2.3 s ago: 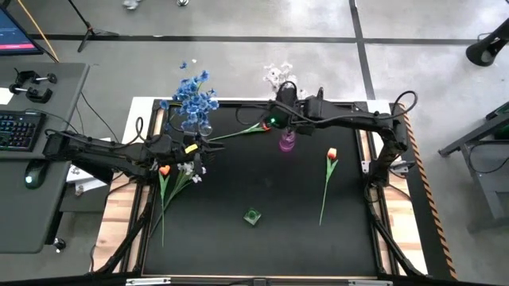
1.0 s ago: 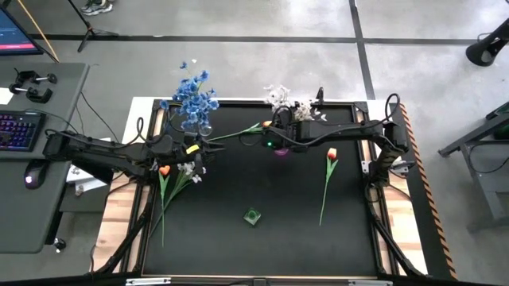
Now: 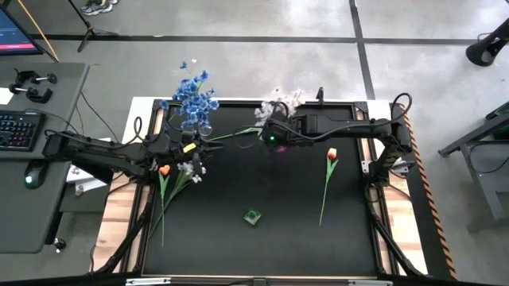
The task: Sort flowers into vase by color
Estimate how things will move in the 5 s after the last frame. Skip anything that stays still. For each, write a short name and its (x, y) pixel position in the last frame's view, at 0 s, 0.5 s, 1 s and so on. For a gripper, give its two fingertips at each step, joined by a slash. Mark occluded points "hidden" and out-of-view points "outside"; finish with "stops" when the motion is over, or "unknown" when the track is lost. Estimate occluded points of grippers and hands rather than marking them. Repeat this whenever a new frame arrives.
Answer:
white flower bunch with green leaves: (179, 186) (179, 186) (179, 186) (179, 186) (179, 186) (181, 185) (180, 185) (187, 185) (207, 174) (231, 162) (231, 141)
left gripper: (224, 143)/(224, 147) (213, 160)/(209, 166) (201, 178)/(194, 186) (189, 195)/(178, 205) (188, 188)/(174, 195) (187, 185)/(177, 188) (182, 184)/(180, 186) (190, 184)/(187, 186) (205, 181)/(203, 183) (227, 175)/(225, 178) (237, 158)/(236, 161)
right gripper: (281, 138)/(281, 127) (290, 144)/(290, 132) (300, 150)/(300, 136) (309, 156)/(309, 141) (303, 160)/(303, 144) (302, 160)/(302, 144) (302, 160)/(302, 144) (305, 160)/(305, 144) (308, 161)/(307, 144) (300, 152)/(302, 135) (291, 143)/(295, 129)

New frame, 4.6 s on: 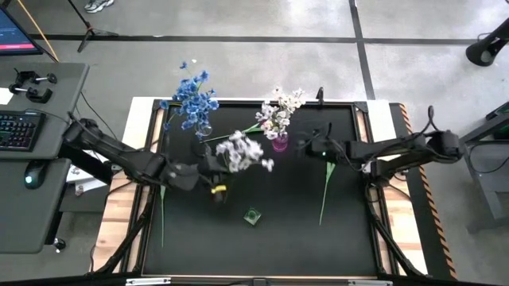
white flower bunch with green leaves: (235, 160) (230, 136) (225, 121) (224, 114) (222, 108) (223, 102) (230, 99) (236, 98) (240, 98) (244, 98) (247, 101)
left gripper: (231, 174)/(230, 177) (238, 154)/(238, 157) (238, 137)/(239, 140) (241, 134)/(242, 137) (244, 132)/(245, 135) (248, 130)/(249, 133) (252, 129)/(252, 132) (253, 126)/(254, 129) (256, 117)/(258, 121) (258, 110)/(260, 114) (258, 113)/(261, 116)
right gripper: (297, 149)/(301, 133) (289, 141)/(293, 129) (282, 142)/(285, 130) (287, 142)/(288, 130) (293, 142)/(291, 130) (296, 142)/(293, 130) (296, 142)/(293, 130) (296, 143)/(294, 130) (296, 147)/(298, 134) (294, 153)/(298, 138) (286, 157)/(288, 141)

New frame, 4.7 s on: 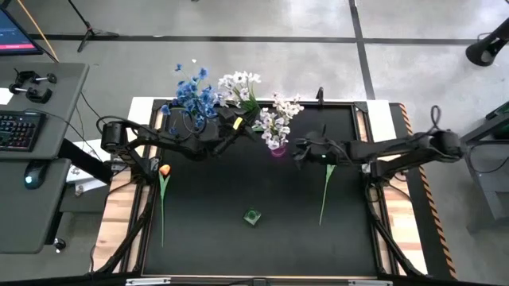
white blossom branch: (277, 124) (276, 127) (276, 130) (276, 131) (276, 132) (276, 133) (277, 134) (280, 134) stops
white flower bunch with green leaves: (244, 98) (248, 102) (253, 106) (253, 107) (253, 108) (253, 110) (255, 108) (259, 110) (266, 118) (269, 123) (270, 127)
left gripper: (258, 110)/(260, 114) (259, 114)/(261, 117) (260, 117)/(261, 121) (260, 120)/(261, 123) (260, 121)/(261, 125) (259, 123)/(261, 126) (262, 121)/(264, 124) (265, 122)/(266, 126) (270, 130)/(271, 133) (272, 135)/(274, 141) (271, 137)/(274, 148)
right gripper: (290, 156)/(293, 140) (284, 157)/(285, 142) (277, 157)/(278, 143) (275, 157)/(275, 145) stops

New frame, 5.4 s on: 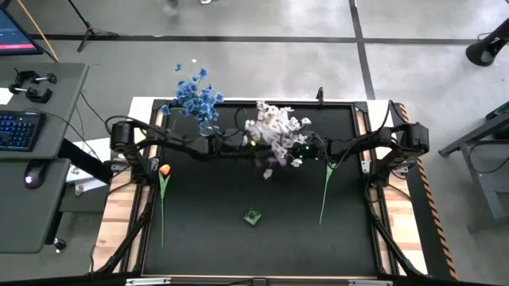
white blossom branch: (282, 138) (284, 135) (289, 126) (300, 114) (303, 112) (301, 115) (300, 117) stops
white flower bunch with green leaves: (270, 130) (272, 127) (280, 118) (294, 104) (299, 102) (295, 105) stops
purple glass vase: (275, 155) (280, 151) (286, 143) (292, 136) stops
left gripper: (271, 138)/(274, 154) (262, 139)/(263, 157) (256, 140)/(256, 158) (254, 140)/(257, 157) (254, 139)/(258, 155) (254, 139)/(258, 155) (253, 139)/(257, 155) (251, 139)/(256, 156) (251, 140)/(256, 157) (251, 143)/(255, 160) (251, 148)/(255, 163)
right gripper: (273, 157)/(274, 147) (278, 153)/(279, 143) (284, 145)/(286, 135) (290, 136)/(293, 127) (292, 137)/(295, 127) (292, 140)/(296, 127) (300, 145)/(303, 127) (310, 149)/(313, 129) (312, 152)/(317, 132) (318, 162)/(322, 142) (323, 168)/(324, 150)

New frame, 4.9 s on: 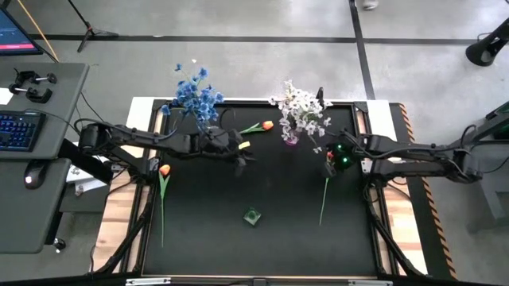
orange tulip: (328, 177) (328, 177) (328, 177) (328, 177) (328, 177) (328, 177) (328, 177) (330, 177) (330, 176) (300, 184) (269, 190)
left gripper: (251, 145)/(256, 160) (249, 162)/(251, 174) (249, 168)/(251, 179) (249, 173)/(252, 183) (249, 176)/(253, 185) (249, 176)/(253, 185) (250, 176)/(254, 185) (250, 176)/(254, 185) (248, 167)/(252, 177) (239, 149)/(240, 160) (229, 136)/(227, 148)
right gripper: (323, 167)/(324, 149) (323, 172)/(324, 155) (323, 175)/(328, 160) (322, 177)/(331, 166) (323, 178)/(333, 170) (325, 177)/(332, 171) (327, 176)/(330, 173) (329, 176)/(332, 173) (328, 176)/(331, 174) (302, 188)/(303, 185) (273, 198)/(274, 195)

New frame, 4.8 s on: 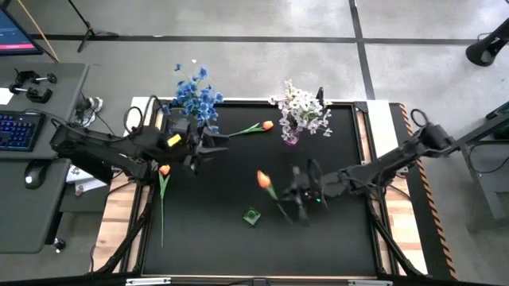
orange tulip: (271, 191) (265, 188) (258, 185) (252, 181) stops
right gripper: (277, 199)/(278, 196) (268, 196)/(269, 193) (260, 193)/(260, 190) (251, 190)/(251, 187) (252, 193)/(252, 190) stops

